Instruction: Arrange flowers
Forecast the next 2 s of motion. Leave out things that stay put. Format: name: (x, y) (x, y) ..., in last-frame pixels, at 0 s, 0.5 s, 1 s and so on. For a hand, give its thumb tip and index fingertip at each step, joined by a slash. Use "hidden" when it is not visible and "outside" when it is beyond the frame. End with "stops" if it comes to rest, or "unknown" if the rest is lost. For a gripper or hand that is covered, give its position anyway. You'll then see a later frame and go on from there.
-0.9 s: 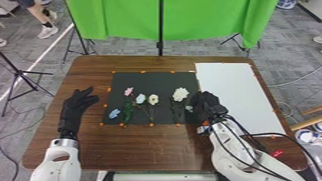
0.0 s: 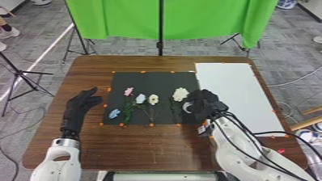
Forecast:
left black robot hand: (101, 99)/(97, 88) (102, 99)/(97, 88) (93, 95)/(87, 84) (101, 98)/(96, 87) (113, 95)/(110, 85)
right black robot hand: (189, 108)/(187, 99) (193, 95)/(192, 88) (223, 36)/(222, 16) (233, 68)/(241, 43) (240, 74)/(246, 47)

